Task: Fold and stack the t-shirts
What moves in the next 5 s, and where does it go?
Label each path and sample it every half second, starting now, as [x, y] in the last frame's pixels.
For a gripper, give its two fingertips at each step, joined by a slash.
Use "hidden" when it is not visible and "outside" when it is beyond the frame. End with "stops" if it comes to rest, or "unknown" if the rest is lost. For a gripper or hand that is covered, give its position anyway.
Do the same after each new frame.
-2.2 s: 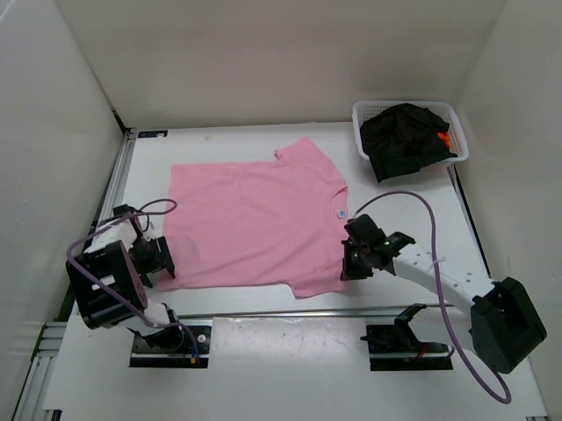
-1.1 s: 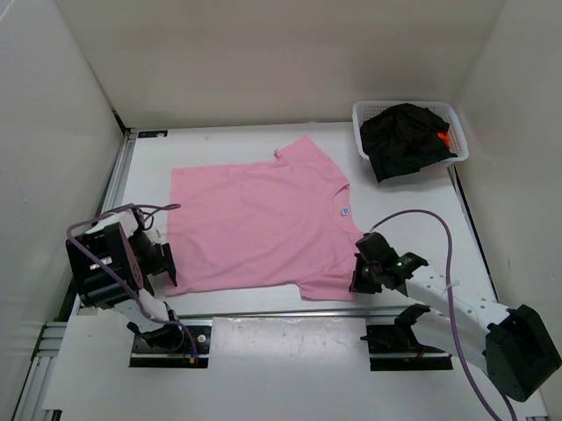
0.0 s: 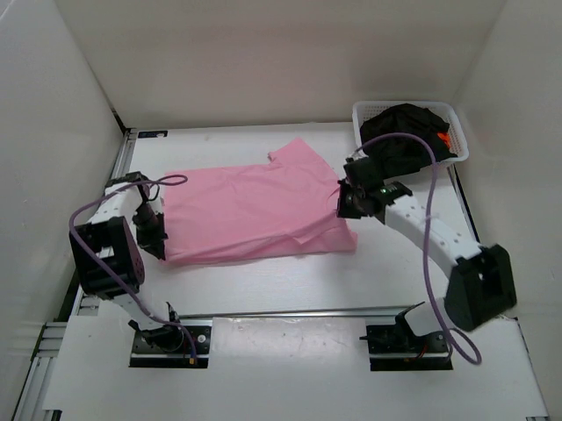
pink t-shirt: [259, 208] [260, 205] [260, 204] [260, 204] [260, 204] [260, 204] [260, 204] [259, 204] [257, 204] [256, 204] [258, 219]
robot's left gripper: [163, 259]/[164, 259] [166, 244]/[169, 244] [148, 220]/[163, 219] [165, 231]/[179, 235] [163, 238]/[178, 242] [163, 239]/[176, 243] [155, 226]/[170, 230] [149, 212]/[172, 215] [142, 254]/[168, 252] [163, 257]/[168, 256] [161, 269]/[162, 269]
robot's right gripper: [339, 212]/[339, 212] [340, 206]/[340, 206] [335, 203]/[335, 203] [333, 201]/[333, 201] [332, 200]/[332, 200] [332, 201]/[332, 201] [332, 203]/[332, 203] [327, 201]/[336, 202] [333, 224]/[351, 226] [341, 235]/[343, 236] [349, 257]/[349, 257]

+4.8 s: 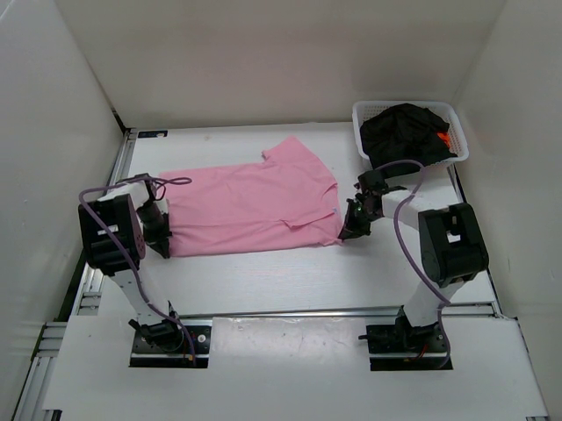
pink t-shirt: [256, 204] [261, 232] [265, 248] [265, 248] [265, 248] [265, 248] [265, 249] [262, 254] [260, 259] [259, 263] [260, 267]
robot's left gripper: [167, 257]/[169, 257] [154, 287]/[161, 285] [121, 263]/[155, 256] [143, 211]/[170, 202] [156, 202]/[181, 195] [162, 204]/[177, 201] [166, 208]/[184, 204] [175, 214]/[178, 213] [170, 226]/[172, 225] [167, 243]/[169, 243] [170, 259]/[173, 259]
robot's right gripper: [340, 238]/[340, 238] [357, 279]/[357, 279] [342, 239]/[366, 244] [295, 161]/[315, 165] [302, 167]/[320, 174] [305, 178]/[305, 178] [307, 182]/[307, 182] [306, 183]/[306, 183] [311, 194]/[311, 194] [330, 239]/[330, 239] [332, 248]/[332, 248]

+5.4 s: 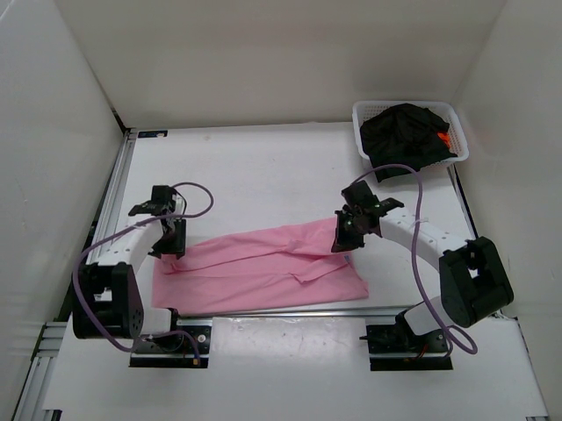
pink t-shirt: [260, 270] [260, 268] [261, 262] [261, 254] [260, 260] [259, 266] stops
robot's left gripper: [160, 256]/[179, 257] [154, 260]/[174, 261] [164, 265]/[166, 265] [162, 221]/[164, 221] [162, 232]/[163, 232] [159, 255]/[161, 256] [155, 258]/[159, 259] [139, 261]/[159, 265] [255, 207]/[271, 217] [287, 238]/[299, 248] [285, 253]/[292, 258]
robot's right gripper: [333, 250]/[333, 250] [328, 250]/[328, 250] [327, 249]/[327, 249] [321, 179]/[321, 179] [327, 217]/[327, 217] [329, 246]/[329, 246] [329, 254]/[329, 254] stops

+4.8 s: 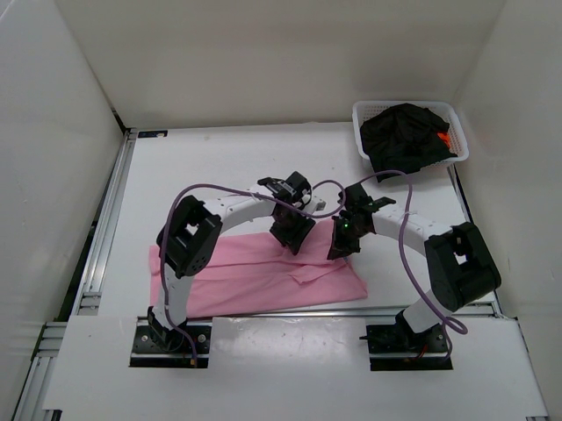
robot's left gripper: [285, 245]/[297, 254] [287, 255]/[289, 256] [286, 251]/[287, 251] [280, 257]/[281, 258] [280, 249]/[281, 251] [277, 243]/[280, 245] [271, 241]/[281, 249] [261, 229]/[280, 244] [156, 252]/[182, 254] [137, 250]/[164, 247] [131, 254]/[159, 250]
robot's right gripper: [328, 257]/[328, 257] [328, 256]/[328, 256] [326, 256]/[326, 256] [324, 268]/[324, 268] [324, 244]/[324, 244] [325, 244]/[327, 244] [332, 227]/[332, 227] [322, 246]/[322, 246] [327, 244]/[328, 244] [334, 227]/[346, 230] [330, 214]/[331, 214]

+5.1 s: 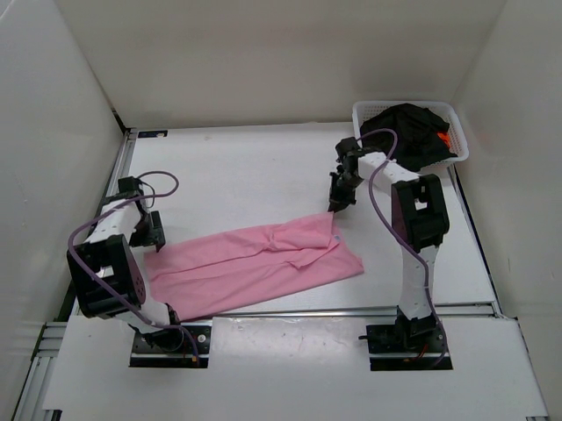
pink t-shirt: [250, 265] [248, 246] [249, 233] [251, 222] [248, 221] [246, 205] [249, 206] [249, 206] [249, 206] [249, 206] [268, 217]
robot's left gripper: [130, 256]/[157, 250] [129, 258]/[156, 252] [134, 260]/[161, 254] [137, 253]/[165, 246] [139, 252]/[168, 245] [167, 257]/[194, 252] [150, 241]/[180, 233] [138, 252]/[170, 244] [119, 260]/[154, 250] [123, 269]/[157, 259] [177, 235]/[206, 237]
robot's right gripper: [330, 213]/[330, 213] [314, 177]/[314, 177] [288, 136]/[306, 150] [319, 164]/[336, 175] [317, 172]/[318, 173] [288, 129]/[295, 144] [296, 179]/[322, 187] [274, 272]/[295, 278] [242, 269]/[258, 282] [253, 277]/[253, 277] [299, 288]/[299, 288]

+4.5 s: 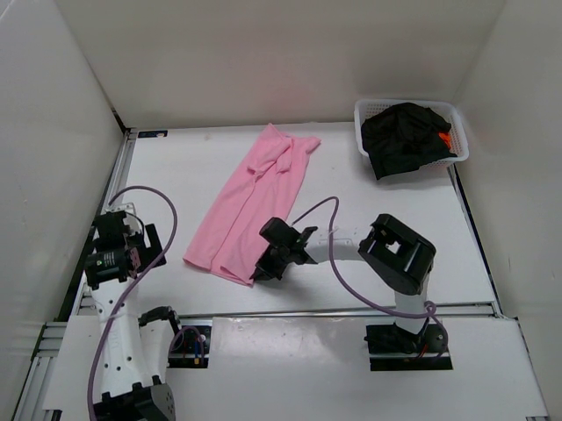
pink t-shirt: [249, 206] [269, 218] [278, 223] [278, 223] [278, 223] [278, 223] [278, 223] [278, 216] [277, 197] [275, 189] [274, 183]
robot's left gripper: [123, 269]/[157, 259] [178, 235]/[207, 237] [232, 270]/[251, 284] [225, 237]/[247, 243] [222, 295]/[241, 300] [232, 288]/[246, 292] [236, 297]/[244, 299] [242, 287]/[243, 287] [242, 217]/[243, 217] [241, 202]/[242, 202] [244, 191]/[247, 191]
robot's right gripper: [253, 277]/[253, 277] [299, 288]/[299, 288] [310, 293]/[325, 293] [313, 292]/[328, 292] [312, 293]/[328, 293] [310, 293]/[325, 293] [306, 296]/[321, 297] [305, 292]/[305, 292] [299, 227]/[299, 227] [308, 203]/[308, 203] [306, 190]/[307, 190]

